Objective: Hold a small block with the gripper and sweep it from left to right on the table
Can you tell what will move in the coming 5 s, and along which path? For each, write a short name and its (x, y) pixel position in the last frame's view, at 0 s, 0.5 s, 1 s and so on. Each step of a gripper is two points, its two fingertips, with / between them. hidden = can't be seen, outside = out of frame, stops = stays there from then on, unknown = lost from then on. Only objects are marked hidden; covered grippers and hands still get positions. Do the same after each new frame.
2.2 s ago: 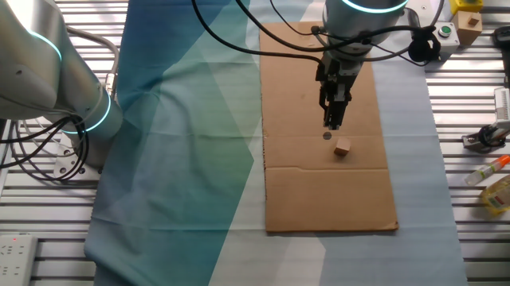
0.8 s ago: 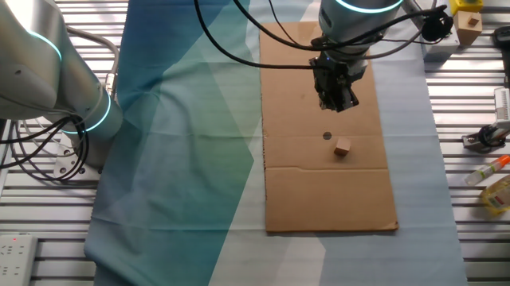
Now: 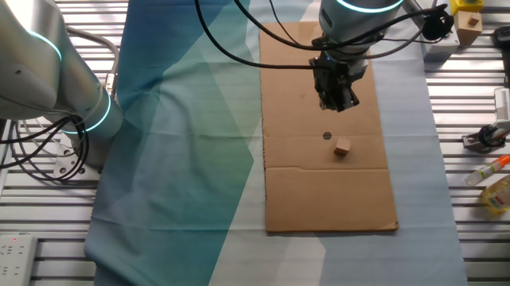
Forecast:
gripper: (324, 106)/(324, 106) (325, 106)/(325, 106) (327, 106)/(327, 106) (336, 109)/(336, 109) (340, 110)/(340, 110) (344, 109)/(344, 109) (351, 109)/(351, 109) (354, 109)/(358, 113) (356, 112)/(363, 119) (359, 121)/(365, 128) (356, 120)/(369, 134)

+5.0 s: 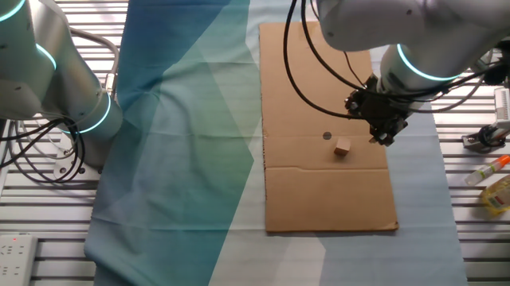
gripper: (353, 120)/(371, 138) (351, 123)/(369, 142) (350, 125)/(367, 144) (353, 130)/(365, 144) (354, 131)/(365, 143) (353, 131)/(365, 144) (353, 131)/(365, 144) (354, 131)/(366, 144) (352, 129)/(367, 145) stops

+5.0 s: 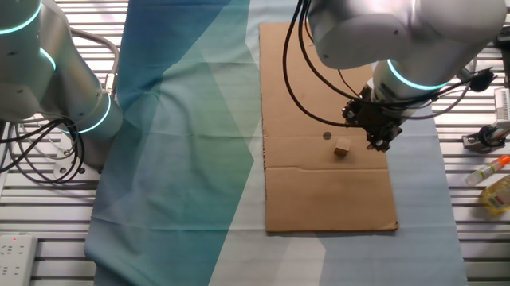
gripper: (350, 128)/(369, 146) (351, 128)/(368, 147) (350, 129)/(369, 147) (348, 132)/(371, 145) (347, 134)/(372, 142) (339, 133)/(364, 142) (335, 135)/(359, 144) (335, 138)/(358, 147) (334, 139)/(357, 148) (337, 142)/(353, 148) (339, 143)/(350, 147)

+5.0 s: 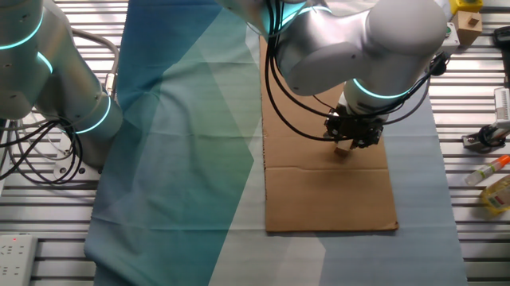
small wooden block: (343, 146) (343, 146) (343, 142) (342, 133) (338, 120) (335, 108) (333, 102) (331, 99) stops
gripper: (339, 143)/(350, 147) (340, 143)/(350, 147) (340, 138)/(351, 142) (339, 129)/(349, 134) (338, 118)/(347, 123) (335, 103)/(343, 110) (332, 94)/(339, 101) stops

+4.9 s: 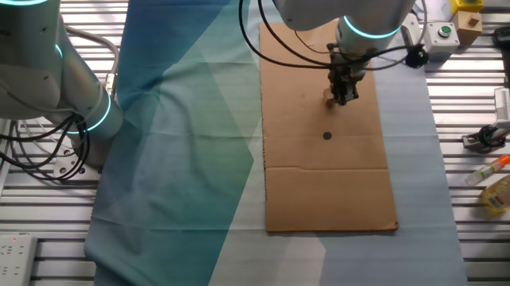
gripper: (334, 92)/(336, 102) (334, 93)/(336, 103) (334, 93)/(336, 103) (333, 91)/(337, 104) (335, 87)/(338, 101) (336, 84)/(339, 97) (336, 83)/(338, 90) (337, 85)/(337, 85) stops

